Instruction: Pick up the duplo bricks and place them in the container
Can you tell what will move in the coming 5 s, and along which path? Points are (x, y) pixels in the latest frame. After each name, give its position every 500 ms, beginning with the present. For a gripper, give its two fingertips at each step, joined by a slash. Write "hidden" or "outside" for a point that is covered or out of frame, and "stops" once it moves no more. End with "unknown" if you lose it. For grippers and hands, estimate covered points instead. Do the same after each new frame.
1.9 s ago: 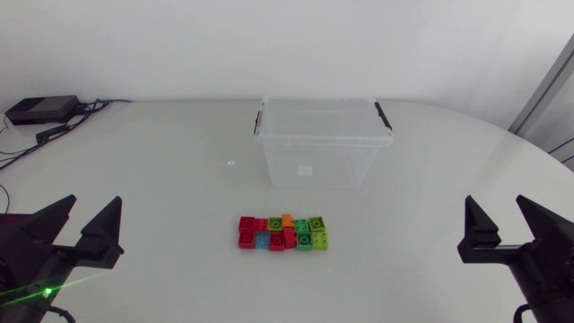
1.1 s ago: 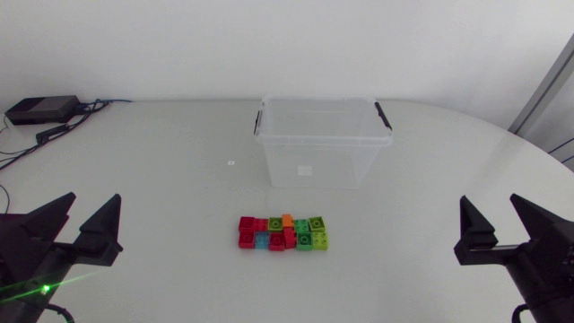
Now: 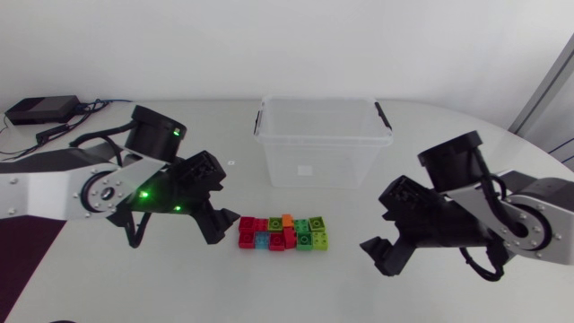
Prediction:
red duplo brick: (247, 224) (253, 231) (252, 249) stops
red duplo brick: (261, 225) (268, 226) (267, 227) hidden hidden hidden (187, 227) (187, 227) (187, 227) (187, 227) (182, 227)
lime duplo brick: (275, 224) (283, 224) (282, 225) (275, 225) (238, 225) (203, 228) stops
green duplo brick: (301, 226) (312, 224) hidden (341, 226) (342, 226) (341, 226) (338, 227) (335, 229) stops
lime duplo brick: (317, 224) (326, 223) (332, 225) hidden hidden (353, 218) (354, 219) (350, 221) (355, 201) (351, 140) (338, 113)
red duplo brick: (247, 240) (241, 256) (235, 265) stops
translucent blue duplo brick: (262, 240) (265, 249) (270, 267) stops
robot's left gripper: (222, 193)/(239, 224) (244, 218)/(256, 247) (254, 213)/(265, 248) (275, 200)/(289, 229) (217, 198)/(229, 226) (199, 186)/(214, 217) (196, 189)/(211, 221) (168, 197)/(180, 232) (180, 212)/(181, 249) (192, 220)/(191, 247) (185, 226)/(183, 239)
robot's right gripper: (359, 253)/(383, 222) (314, 258)/(329, 223) (302, 265)/(312, 233) (334, 271)/(342, 236) (339, 261)/(348, 225) (350, 233)/(371, 209) (344, 224)/(367, 204) (345, 234)/(358, 217) (359, 223)/(366, 213) (350, 153)/(359, 145) (335, 125)/(347, 117)

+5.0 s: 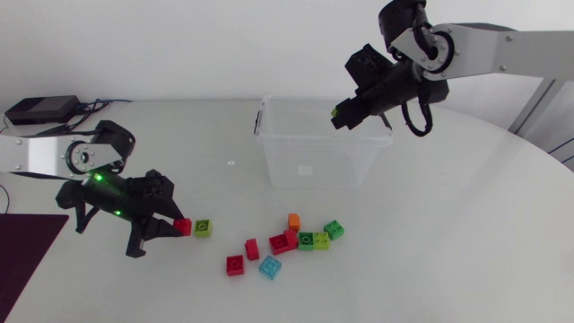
red duplo brick: (182, 227) (198, 140) (257, 118) (287, 124) (298, 148) (310, 172) (312, 177) stops
lime duplo brick: (203, 228) (203, 228) (203, 228) (203, 228) (203, 228) (203, 228) (203, 228) (204, 220) (209, 181) (253, 136) (286, 129)
green duplo brick: (334, 230) (334, 230) (334, 230) hidden hidden hidden (346, 198) (348, 153) (339, 164) (334, 167) (333, 165)
lime duplo brick: (338, 113) (319, 158) stops
robot's left gripper: (185, 226)/(183, 239) (198, 141)/(200, 156) (267, 106)/(272, 120) (288, 97)/(294, 109) (278, 97)/(293, 125) (183, 156)/(188, 192) (201, 216)/(195, 252) (204, 228)/(201, 245) (202, 203)/(200, 217) (254, 118)/(257, 133) (285, 101)/(292, 112)
robot's right gripper: (335, 125)/(347, 117) (344, 114)/(373, 94) (355, 217)/(368, 177) (343, 245)/(356, 214) (335, 254)/(352, 231) (333, 239)/(343, 229) (350, 218)/(359, 209) (348, 150)/(359, 142) (337, 128)/(351, 120) (345, 123)/(373, 107) (334, 219)/(349, 185)

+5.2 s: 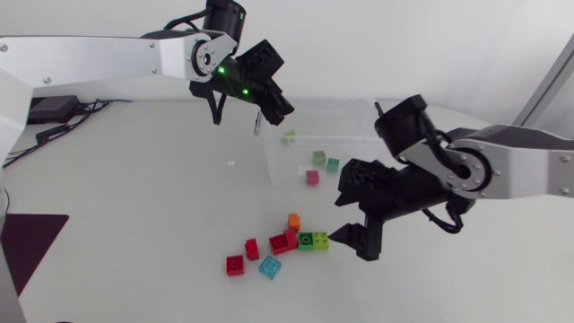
lime duplo brick: (289, 137) (283, 147) (278, 154) stops
red duplo brick: (235, 265) (235, 265) (235, 265) (235, 265) (236, 273) (232, 251) (251, 168) (275, 133) (291, 153) hidden hidden
green duplo brick: (306, 240) (305, 240) (305, 240) (305, 240) (305, 240) (305, 240) (305, 240) (305, 240) (305, 240) (305, 240) (310, 221)
lime duplo brick: (321, 240) (321, 242) (322, 238) (334, 205) (349, 109) (337, 147) (334, 177) (335, 178) (335, 178) hidden hidden
robot's left gripper: (282, 96)/(295, 115) (224, 80)/(243, 112) (214, 204)/(216, 244) (228, 241)/(225, 281) (236, 271)/(236, 292) (234, 270)/(233, 286) (250, 157)/(254, 172) (284, 110)/(290, 120) (285, 86)/(300, 107) (223, 101)/(241, 133) (235, 213)/(239, 252)
robot's right gripper: (329, 245)/(336, 210) (325, 266)/(326, 234) (321, 255)/(322, 243) (334, 220)/(337, 206) (343, 123)/(352, 113) (331, 123)/(345, 112) (331, 124)/(359, 100) (310, 224)/(326, 187) (310, 267)/(318, 234) (306, 257)/(311, 234) (312, 235)/(315, 222)

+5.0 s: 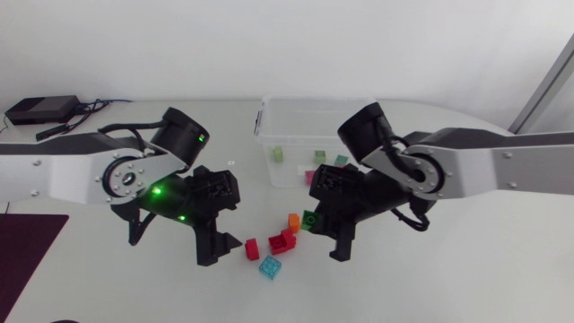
red duplo brick: (252, 249) (252, 249) (258, 212) (265, 165) (272, 119) (288, 101) (298, 132) (300, 158) stops
orange duplo brick: (294, 223) (294, 223) (294, 223) (294, 223) (294, 223) (294, 223) (294, 223) (294, 221) (293, 221) (297, 219) (311, 208)
green duplo brick: (310, 221) (330, 177) (323, 167) (309, 166) (296, 165) (293, 165) (300, 167) hidden (305, 169) stops
robot's left gripper: (235, 213)/(239, 252) (242, 240)/(247, 276) (250, 250)/(253, 266) (241, 201)/(245, 215) (268, 111)/(276, 124) (288, 99)/(296, 110) (281, 103)/(298, 125) (218, 154)/(236, 190) (206, 196)/(220, 233) (217, 221)/(227, 263) (252, 250)/(267, 289)
robot's right gripper: (312, 235)/(315, 222) (330, 189)/(336, 175) (338, 127)/(346, 117) (333, 122)/(349, 109) (331, 130)/(356, 107) (309, 226)/(323, 192) (304, 250)/(312, 219) (297, 233)/(302, 205) (295, 237)/(298, 209) (296, 235)/(296, 223) (313, 223)/(315, 209)

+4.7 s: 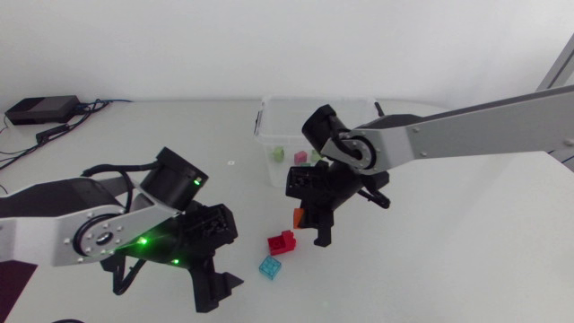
orange duplo brick: (300, 218) (319, 202) (341, 142) (348, 114) (335, 144) (327, 165) stops
translucent blue duplo brick: (270, 267) (270, 267) (272, 268) (272, 269) (272, 270) (272, 270) (271, 270) (270, 271) hidden (234, 259) hidden
robot's left gripper: (231, 246)/(240, 290) (262, 250)/(278, 286) (261, 271)/(271, 289) (251, 227)/(259, 241) (267, 133)/(277, 145) (253, 213)/(277, 242) (254, 255)/(277, 287) (257, 271)/(274, 292) (255, 269)/(265, 281) (224, 263)/(233, 278) (228, 257)/(240, 277)
robot's right gripper: (301, 231)/(301, 218) (320, 216)/(322, 202) (341, 167)/(347, 155) (342, 124)/(351, 115) (339, 123)/(360, 106) (359, 131)/(386, 108) (368, 140)/(395, 117) (372, 146)/(399, 123) (371, 152)/(398, 129) stops

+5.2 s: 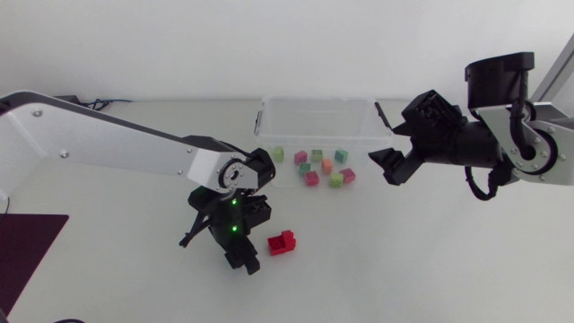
translucent blue duplo brick: hidden (255, 174) (280, 123) (286, 165) hidden hidden hidden hidden (289, 154) stops
red duplo brick: (276, 245) (276, 245) (276, 245) (276, 245) (274, 245) (272, 245) (272, 245) (272, 245) (270, 243) (265, 237) (271, 178)
red duplo brick: (289, 240) (289, 240) (289, 240) (288, 241) (287, 241) (285, 242) (298, 229) (314, 213) (329, 185) (341, 137) (348, 146)
robot's left gripper: (230, 257)/(238, 271) (244, 165)/(253, 176) (282, 122)/(291, 132) (260, 109)/(278, 129) (209, 164)/(220, 202) (208, 176)/(217, 217) (223, 194)/(226, 236) (263, 224)/(259, 264) (276, 235)/(270, 268) (265, 255)/(263, 269) (270, 180)/(270, 194)
robot's right gripper: (367, 159)/(392, 134) (320, 231)/(330, 194) (309, 255)/(313, 222) (304, 250)/(306, 218) (292, 254)/(291, 221) (288, 262)/(289, 229) (285, 250)/(286, 237) (306, 230)/(308, 216) (332, 191)/(337, 178) (342, 121)/(351, 112) (334, 124)/(350, 110)

